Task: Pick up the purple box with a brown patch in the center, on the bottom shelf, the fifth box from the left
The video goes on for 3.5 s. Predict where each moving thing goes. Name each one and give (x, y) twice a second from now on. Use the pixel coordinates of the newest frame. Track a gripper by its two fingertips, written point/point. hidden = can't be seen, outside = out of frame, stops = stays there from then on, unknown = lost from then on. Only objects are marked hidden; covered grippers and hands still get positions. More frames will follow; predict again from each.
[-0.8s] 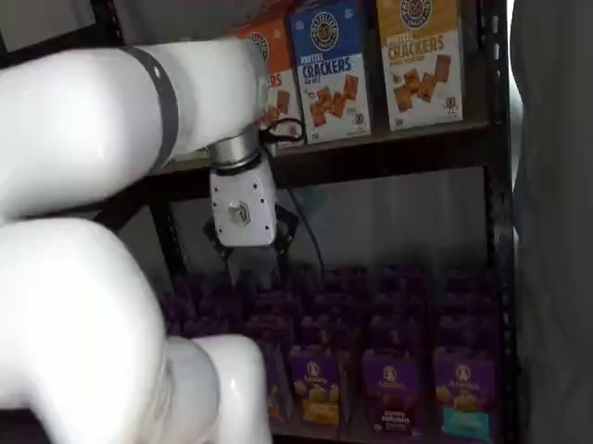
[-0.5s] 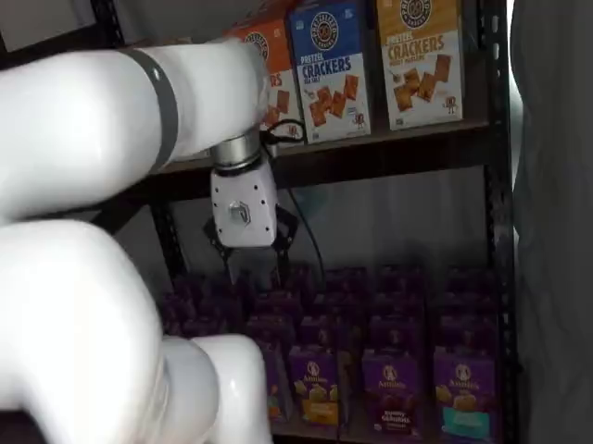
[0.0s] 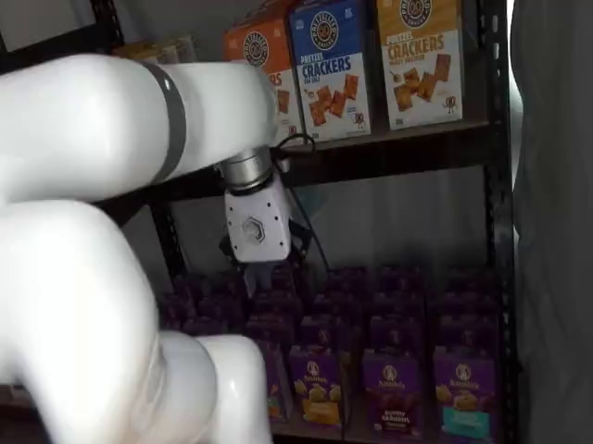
gripper: (254, 289)/(299, 287) (273, 310)/(316, 307) (290, 330)/(331, 327) (305, 346)/(345, 345) (316, 360)/(354, 358) (323, 366)/(360, 365) (334, 365)/(370, 363) (343, 357)/(378, 356)

